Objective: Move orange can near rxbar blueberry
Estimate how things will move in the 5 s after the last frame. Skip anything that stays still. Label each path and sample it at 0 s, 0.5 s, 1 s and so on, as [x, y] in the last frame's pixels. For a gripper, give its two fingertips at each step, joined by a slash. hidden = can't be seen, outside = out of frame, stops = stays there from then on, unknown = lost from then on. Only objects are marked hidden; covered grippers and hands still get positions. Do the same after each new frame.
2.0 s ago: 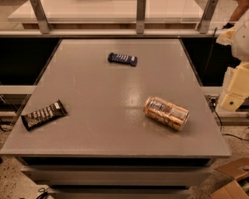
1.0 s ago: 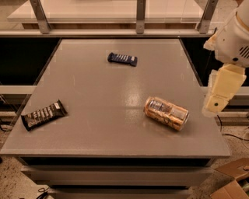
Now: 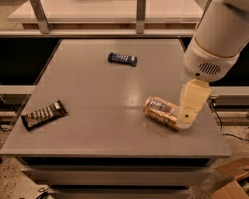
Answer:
orange can: [167, 113] [167, 113] [167, 113] [167, 113] [167, 113] [167, 113] [167, 113] [165, 113] [164, 113] [162, 101] [159, 91]
robot gripper: [183, 126]/[184, 63] [177, 131]/[180, 69] [173, 134]/[177, 73] [170, 135]/[174, 76] [166, 135]/[171, 78] [164, 133]/[169, 83] [162, 124]/[167, 96] [162, 122]/[167, 101] [161, 122]/[167, 101] [159, 109]/[164, 89] [157, 100]/[161, 80]

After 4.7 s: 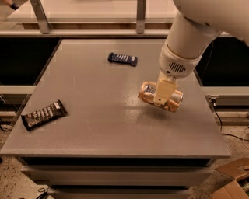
orange can: [161, 97] [158, 89] [149, 74] [136, 56] [134, 49] [136, 48] [139, 50] [143, 52] [144, 54] stops
robot gripper: [158, 105]/[163, 86] [156, 97]/[161, 78] [147, 83]/[151, 64] [134, 65]/[137, 46] [132, 58]/[134, 40] [134, 56]/[137, 40] [137, 57]/[140, 42] [139, 58]/[143, 45] [140, 60]/[144, 46] stops

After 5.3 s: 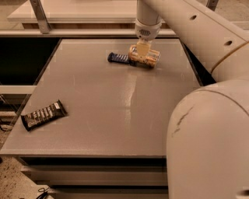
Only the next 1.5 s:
robot gripper: [141, 62]/[144, 49] [137, 69]/[143, 43] [138, 68]/[143, 40] [138, 61]/[142, 33]

